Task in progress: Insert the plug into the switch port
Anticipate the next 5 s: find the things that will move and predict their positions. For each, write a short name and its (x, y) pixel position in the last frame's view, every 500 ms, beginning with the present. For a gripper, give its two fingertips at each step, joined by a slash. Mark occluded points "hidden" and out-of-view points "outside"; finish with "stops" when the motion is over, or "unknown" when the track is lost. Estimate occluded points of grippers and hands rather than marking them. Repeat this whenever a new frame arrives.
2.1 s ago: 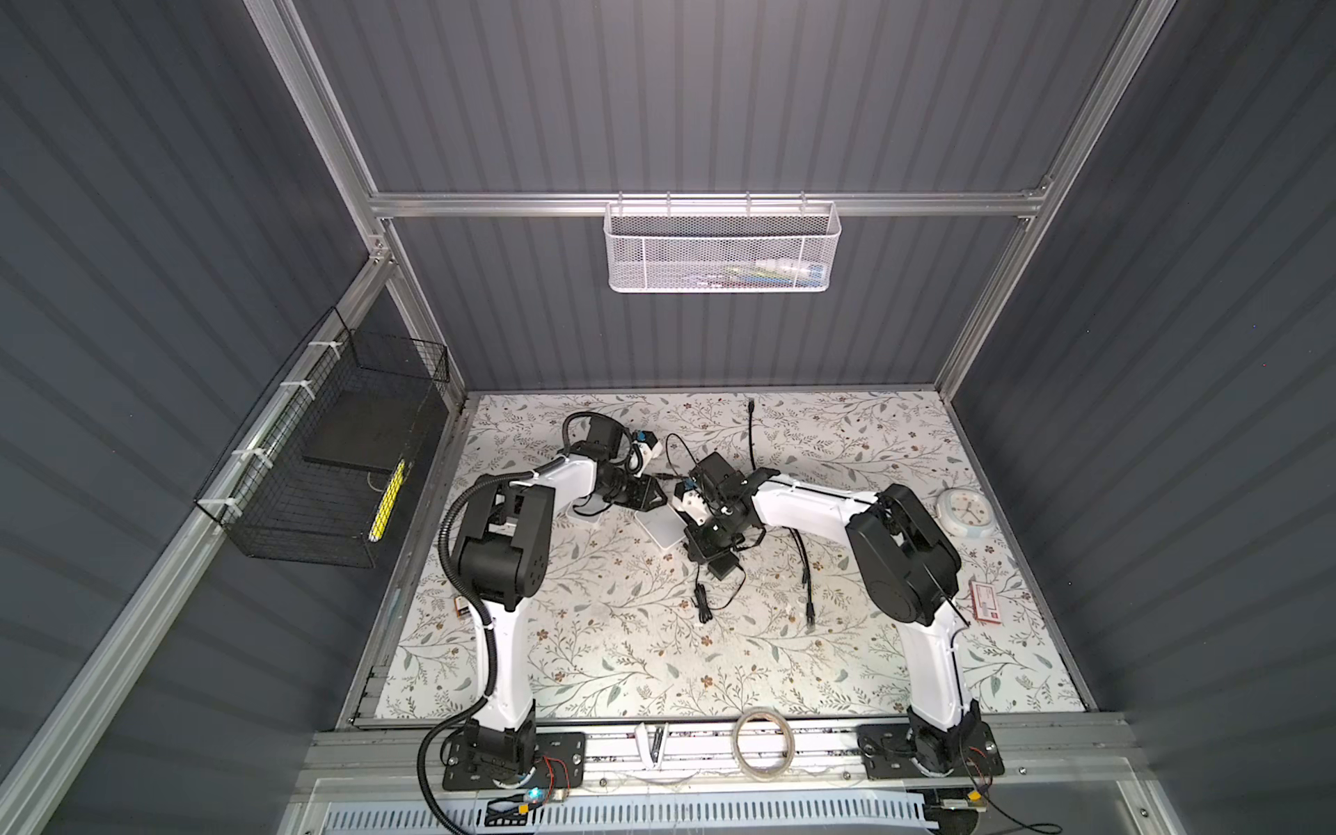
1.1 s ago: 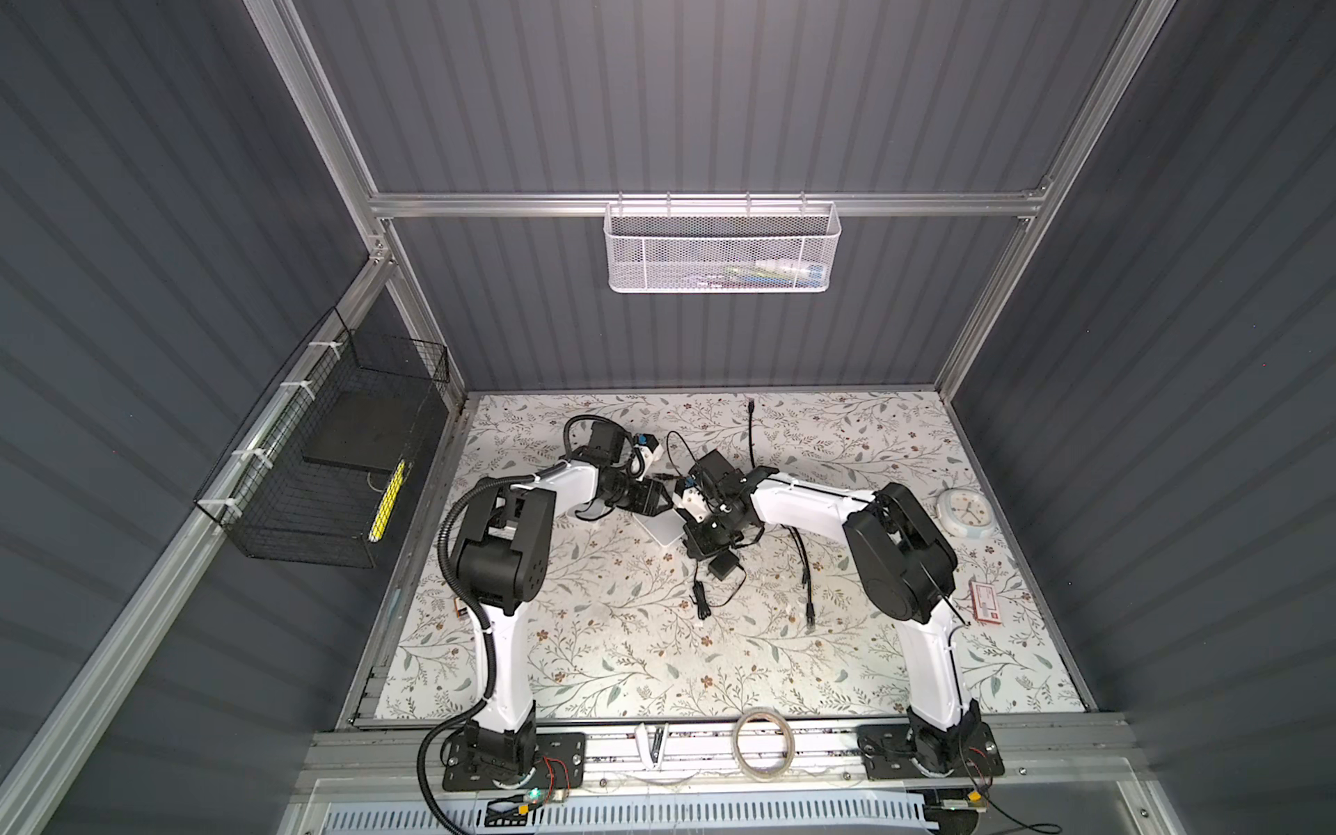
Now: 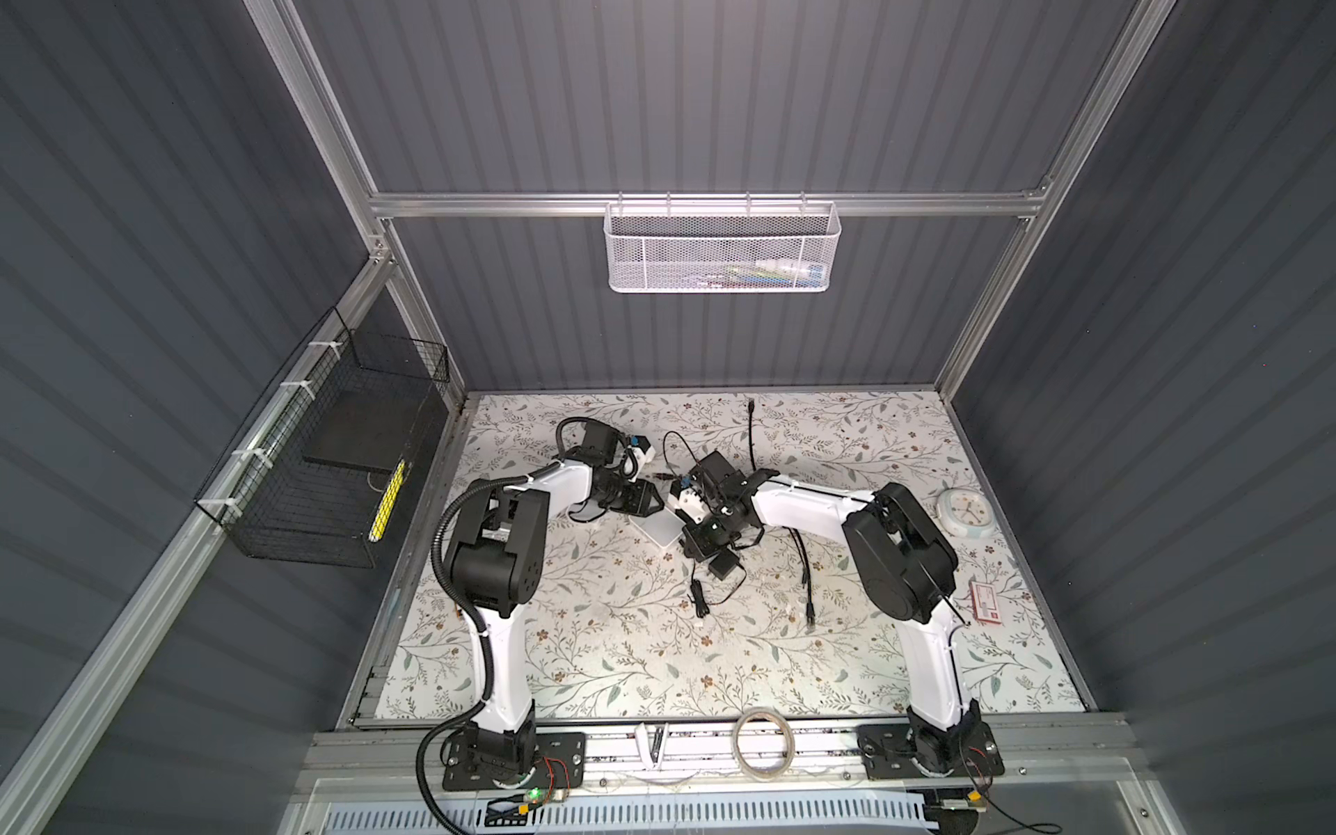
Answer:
robot's left gripper: (647, 505)/(663, 507) (652, 505)/(665, 508) (658, 507)/(670, 510) (664, 507)/(676, 511) (668, 509)/(679, 512) stops

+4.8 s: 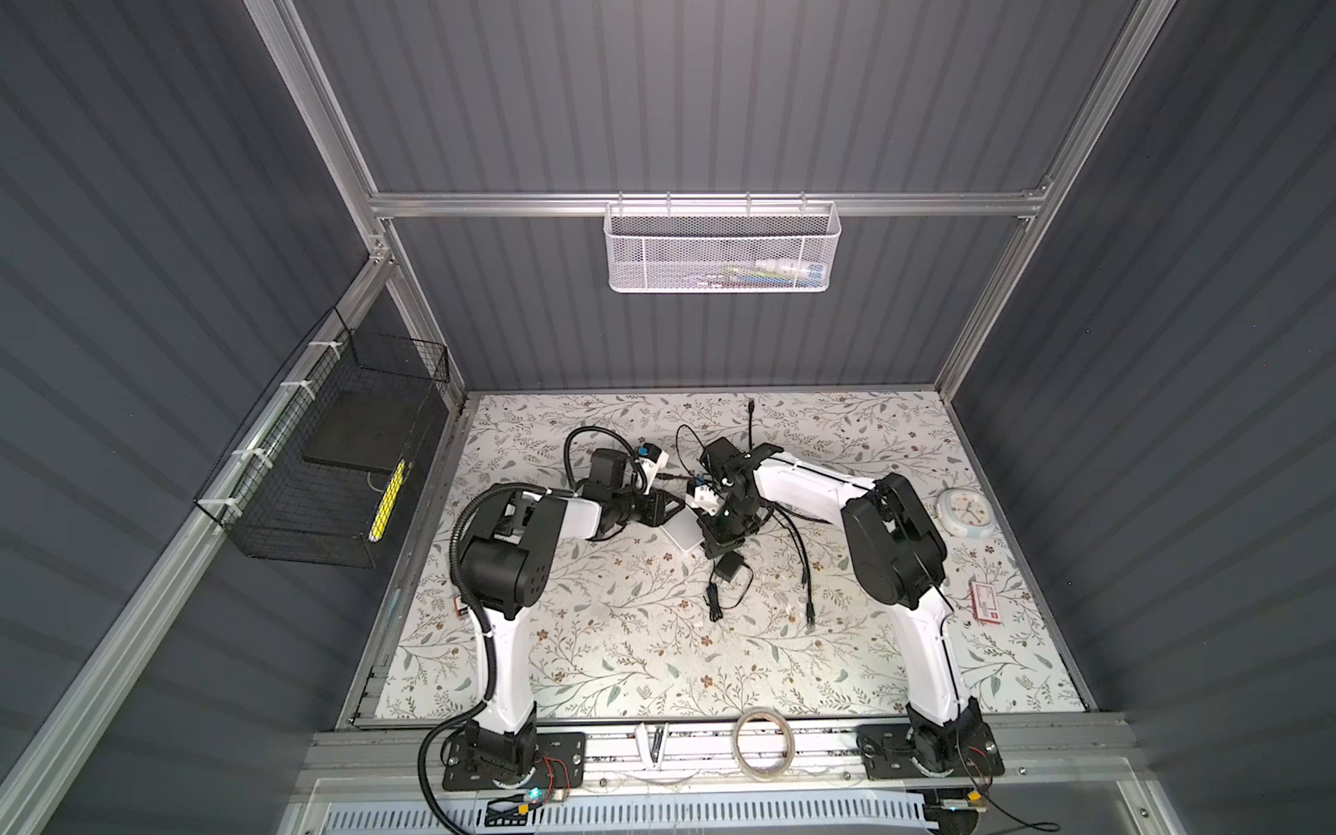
robot's left gripper: (677, 509)/(686, 512) (678, 508)/(687, 511) (680, 507)/(688, 509) (678, 507)/(690, 509) (670, 522)/(686, 523) (644, 533)/(666, 531) (651, 520)/(675, 522) (658, 519)/(680, 521) (634, 535)/(656, 532) (615, 495)/(648, 493) (612, 464)/(647, 467)
robot's right gripper: (708, 554)/(708, 554) (708, 553)/(709, 553) (710, 552)/(710, 551) (710, 552)/(710, 552) (709, 535)/(719, 529) (726, 538)/(738, 534) (704, 542)/(716, 544) (705, 552)/(717, 554) (683, 529)/(695, 531) (779, 499)/(795, 501) (815, 546)/(830, 550)

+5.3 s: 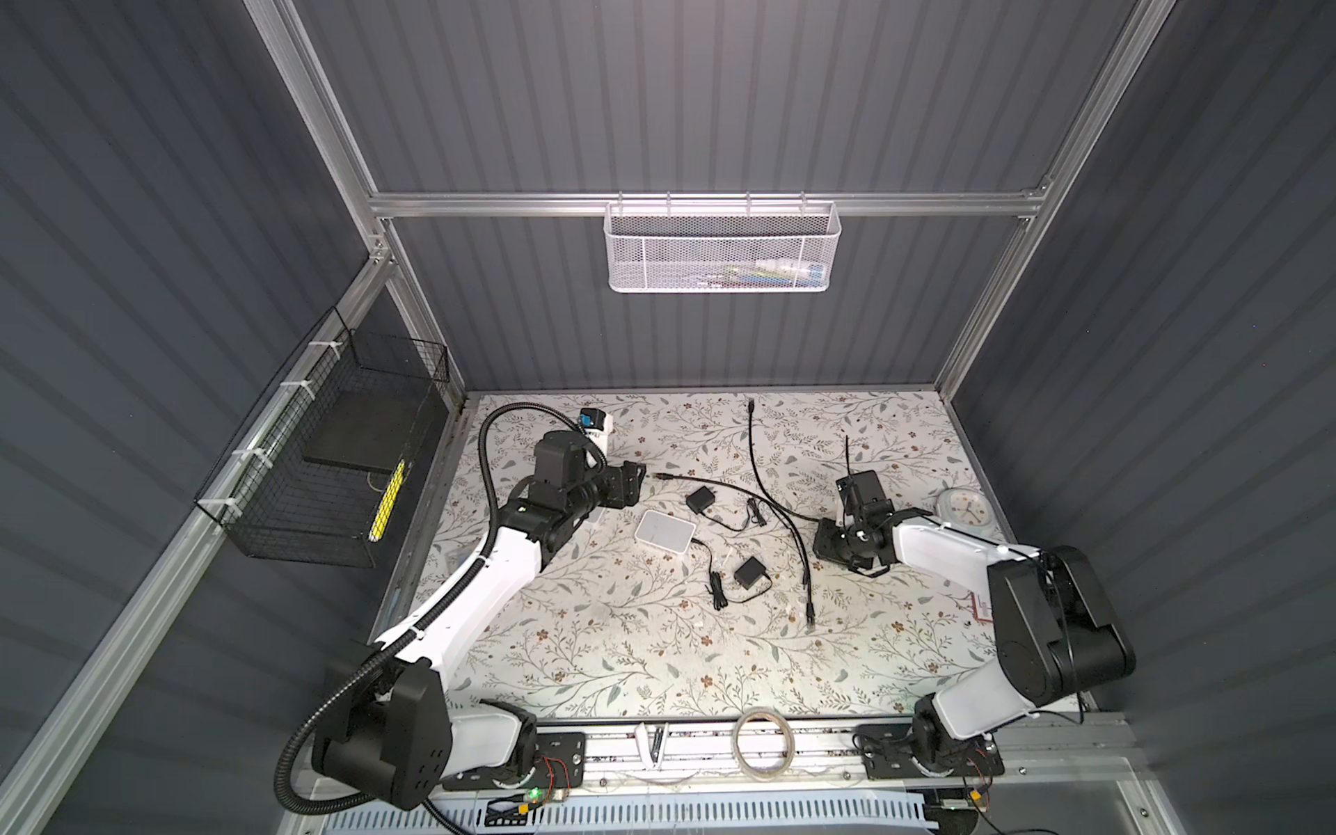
black ethernet cable: (772, 514) (769, 514) (765, 514) (764, 514) (765, 515) (766, 516) (795, 488) (824, 461) (847, 446) (853, 461) (856, 461)
robot's left gripper: (607, 465)/(643, 468) (606, 466)/(643, 470) (606, 467)/(643, 471) (608, 469)/(644, 474) (608, 469)/(644, 474) (607, 470)/(644, 474) (610, 468)/(646, 473) (637, 474)/(667, 481) (722, 515)/(743, 526) (770, 543)/(785, 552) (793, 551)/(800, 557)
robot's right gripper: (815, 549)/(828, 553) (803, 550)/(815, 553) (799, 546)/(813, 549) (795, 553)/(808, 556) (789, 553)/(798, 554) (795, 555)/(797, 555) (828, 518)/(829, 518) (854, 492)/(855, 492) (871, 494)/(872, 494) stops

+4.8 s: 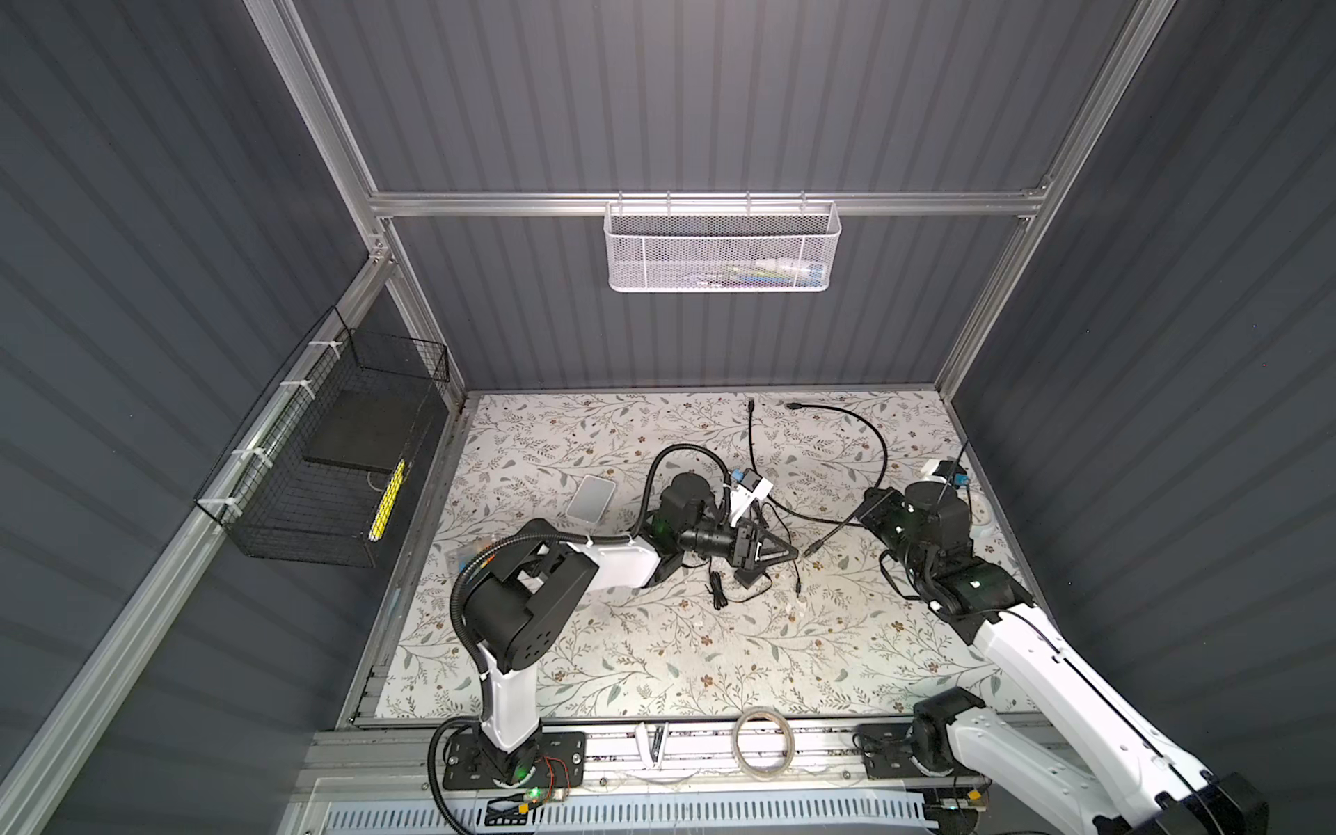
black ethernet cable: (856, 463) (856, 462) (856, 463) (854, 465) (829, 481) (839, 500) (818, 521) (810, 529) (812, 534) stops
robot's left gripper: (788, 548)/(797, 555) (797, 554)/(803, 559) (802, 549)/(804, 551) (803, 549)/(804, 550) (781, 542)/(782, 543) (749, 564)/(749, 564) (742, 576)/(743, 577) (743, 575)/(743, 576) (742, 570)/(744, 574) (674, 519)/(694, 527) (621, 517)/(664, 525)
robot's right gripper: (870, 492)/(871, 493) (869, 488)/(870, 489) (870, 486)/(870, 487) (868, 486)/(869, 487) (870, 491)/(895, 497) (805, 547)/(821, 527) (765, 580)/(771, 554) (755, 585)/(758, 565) (757, 577)/(758, 571) (768, 566)/(769, 561) (749, 571)/(751, 566)

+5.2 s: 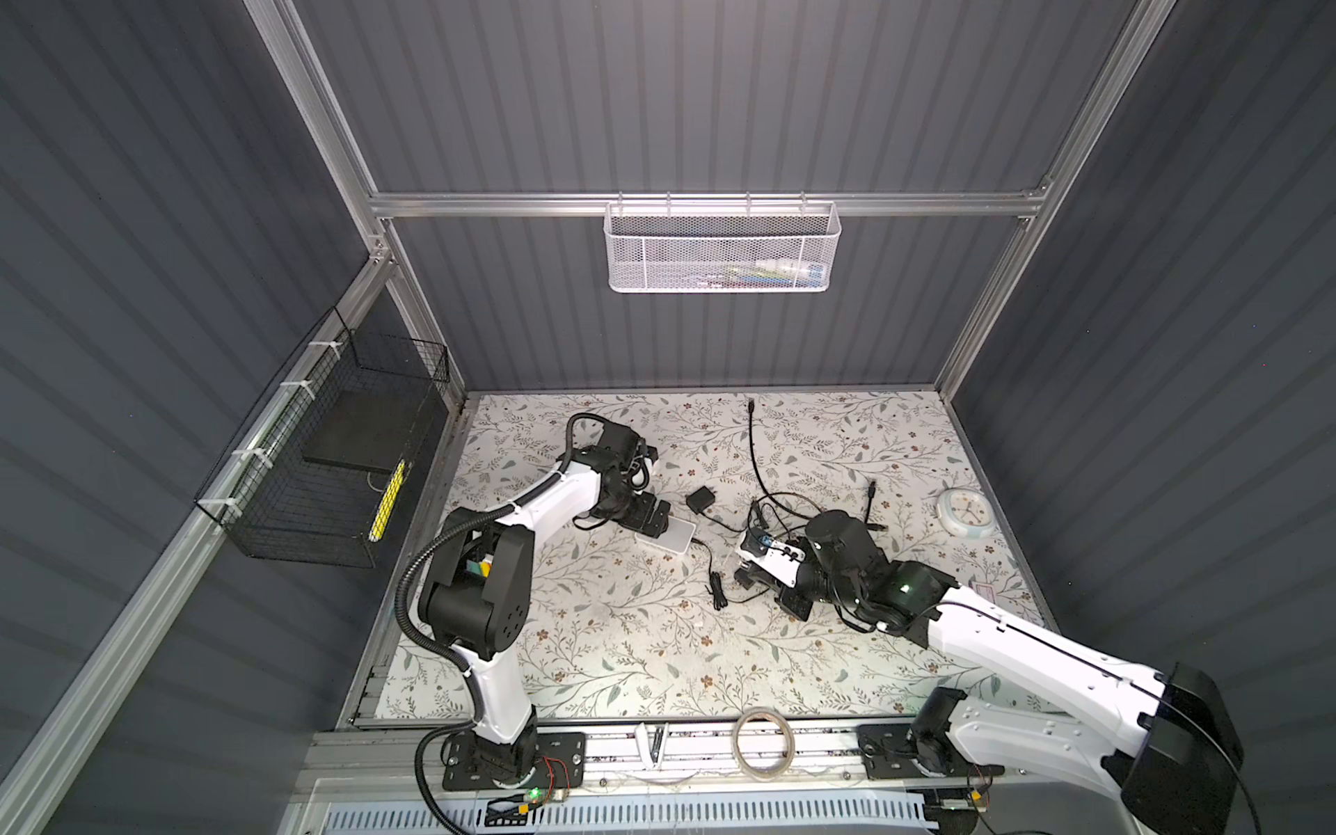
small white network switch: (664, 532) (664, 532) (664, 532) (665, 535) (671, 546) (676, 557) stops
black ethernet cable: (818, 543) (822, 551) (822, 553) (823, 555) (824, 563) (825, 572) (824, 577) stops
robot's left gripper: (623, 514)/(665, 528) (642, 495)/(664, 533) (655, 507)/(661, 550) (657, 509)/(660, 551) (662, 524)/(669, 551) (661, 562)/(683, 586) (642, 538)/(681, 563) (649, 521)/(665, 524) (638, 496)/(638, 496) (601, 475)/(629, 477) (588, 479)/(627, 480)
robot's right gripper: (753, 575)/(755, 570) (759, 582)/(761, 577) (754, 584)/(756, 579) (754, 580)/(756, 576) (755, 580)/(757, 575) (753, 591)/(755, 586) (740, 593)/(743, 589) (728, 604)/(730, 600) (725, 593)/(728, 589) (732, 584)/(735, 580) (734, 587)/(737, 583)

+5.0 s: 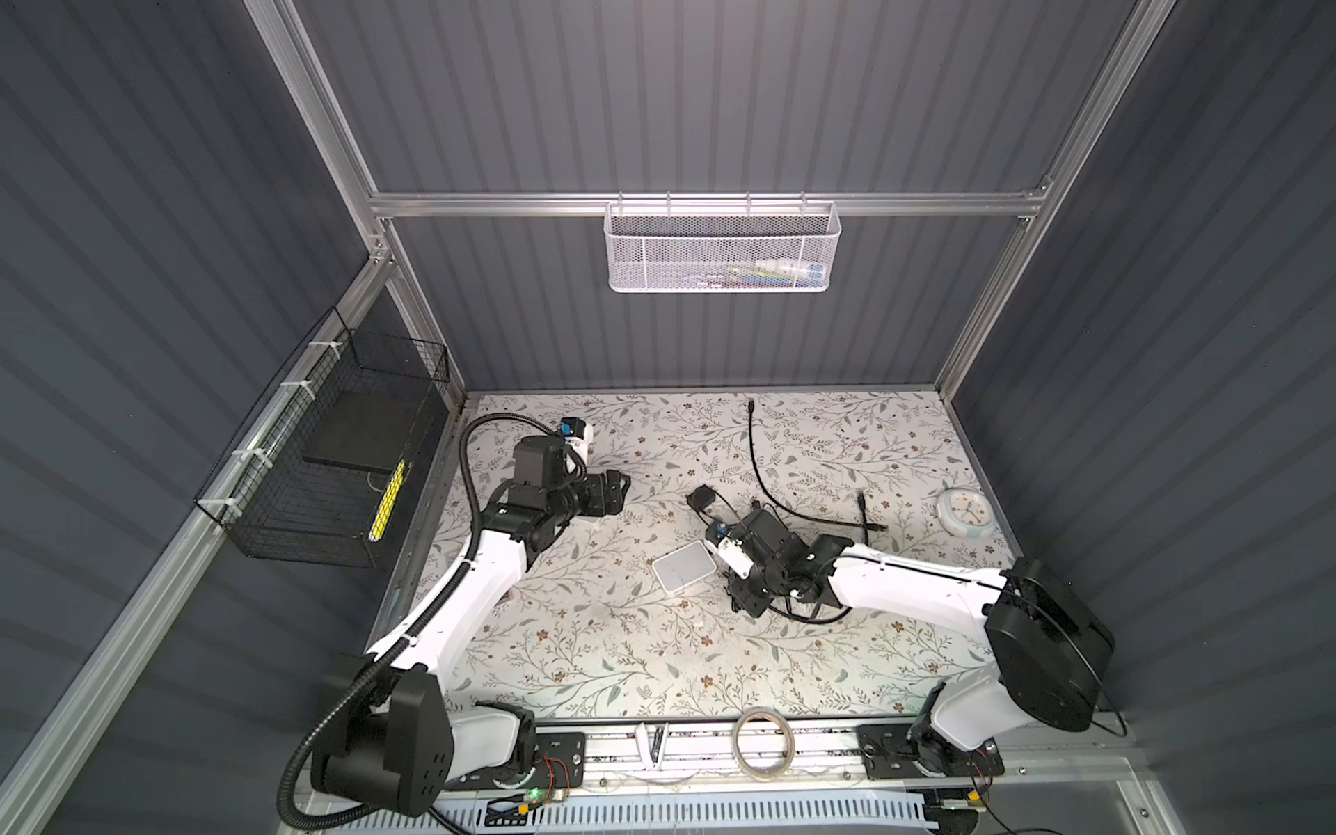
robot's left gripper: (588, 479)/(627, 480) (634, 515)/(665, 520) (641, 529)/(670, 534) (652, 541)/(678, 544) (664, 548)/(688, 551) (671, 549)/(694, 552) (673, 548)/(695, 552) (675, 549)/(696, 552) (678, 548)/(699, 550) stops

